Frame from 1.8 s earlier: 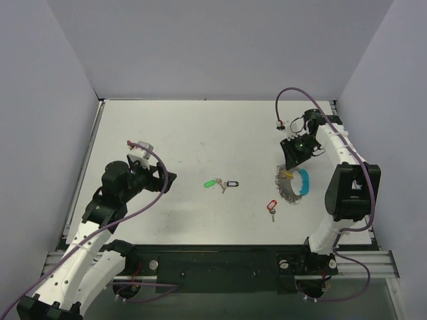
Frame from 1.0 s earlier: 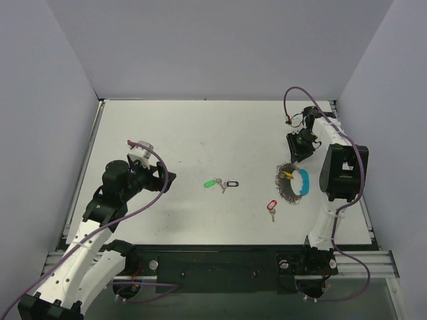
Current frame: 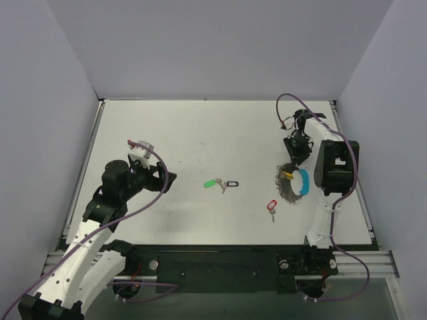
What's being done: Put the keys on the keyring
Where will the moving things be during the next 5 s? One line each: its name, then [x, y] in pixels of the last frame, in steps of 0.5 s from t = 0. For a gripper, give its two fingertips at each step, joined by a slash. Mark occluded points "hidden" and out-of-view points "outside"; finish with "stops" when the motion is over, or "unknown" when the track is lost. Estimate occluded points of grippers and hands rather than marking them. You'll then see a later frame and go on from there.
large metal keyring with blue handle: [292, 183] [293, 183] [297, 164] [269, 132] [249, 162] [230, 194] [220, 205] stops
robot's left gripper: [158, 168]/[175, 174] [158, 168]/[175, 174] [158, 168]/[175, 175] [162, 167]/[178, 176] [177, 169]/[186, 183] [201, 185]/[204, 196] [212, 194]/[216, 203] [214, 192]/[218, 200] [218, 194]/[221, 201] [221, 199]/[222, 201] [220, 200]/[220, 200]
robot's right gripper: [294, 166]/[298, 165] [295, 165]/[297, 165] [298, 144]/[300, 144] [276, 118]/[278, 116] [242, 162]/[242, 160] [227, 194]/[226, 193] [223, 199]/[222, 197] stops

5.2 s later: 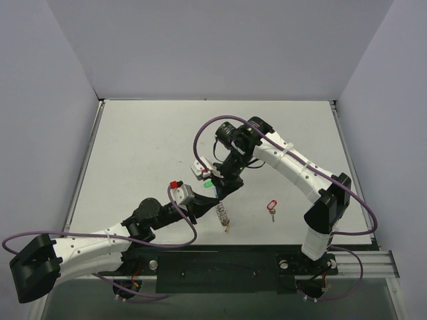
robot's left gripper: [219, 200]/[219, 200] [218, 200]/[218, 200] [215, 199]/[215, 199] [209, 198]/[211, 202] [210, 195]/[214, 202] [212, 196]/[215, 203] [214, 199]/[216, 202] [214, 199]/[215, 202] [214, 198]/[214, 200] [213, 196]/[213, 196] [215, 194]/[215, 194]

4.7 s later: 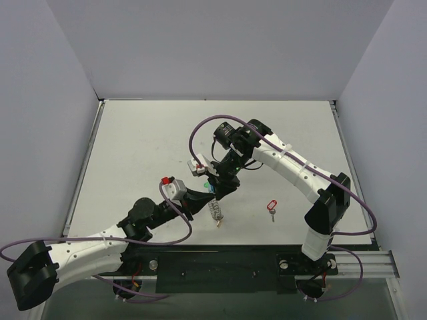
robot's left gripper: [213, 194]/[213, 194] [214, 192]/[214, 192] [204, 189]/[207, 194] [206, 191]/[209, 197] [210, 196]/[212, 201] [214, 198]/[216, 202] [212, 194]/[214, 198] stops

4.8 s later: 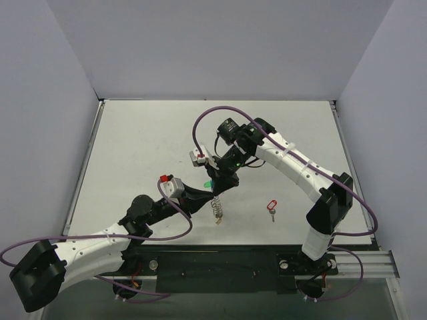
robot's left gripper: [212, 193]/[213, 195] [212, 193]/[212, 193] [211, 191]/[211, 191] [212, 192]/[212, 192] [212, 190]/[212, 190] [202, 189]/[206, 195] [202, 190]/[206, 197] [208, 194]/[211, 200] [210, 196]/[212, 200] stops

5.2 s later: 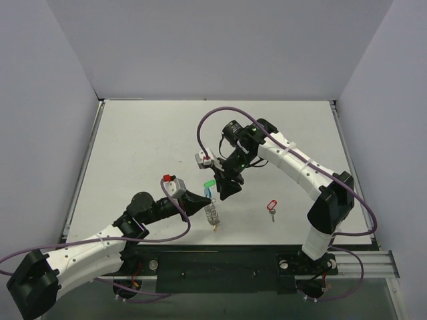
robot's left gripper: [210, 200]/[210, 200] [210, 201]/[210, 201] [212, 200]/[212, 200] [210, 198]/[210, 198] [208, 195]/[208, 195] [207, 195]/[207, 195] [200, 190]/[207, 202] [207, 195]/[211, 202] [207, 196]/[210, 204] [212, 199]/[214, 205] [213, 199]/[214, 203]
robot's right gripper: [221, 199]/[218, 192] [228, 204]/[222, 195] [222, 200]/[218, 192] [213, 198]/[211, 193] [211, 198]/[209, 195] [210, 198]/[210, 196] [212, 199]/[211, 198] [215, 203]/[213, 202] stops

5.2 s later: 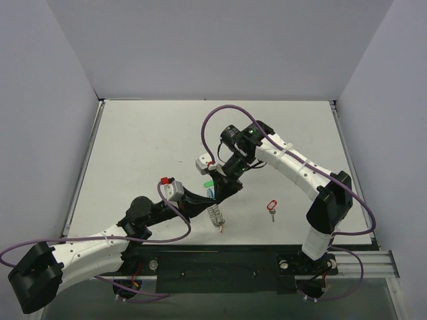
robot's left gripper: [214, 201]/[214, 201] [210, 201]/[210, 201] [213, 199]/[213, 199] [212, 200]/[212, 200] [211, 199]/[211, 199] [211, 198]/[211, 198] [205, 197]/[207, 201] [203, 191]/[207, 196] [206, 191]/[208, 196] [208, 194]/[210, 197] [210, 196]/[210, 197]

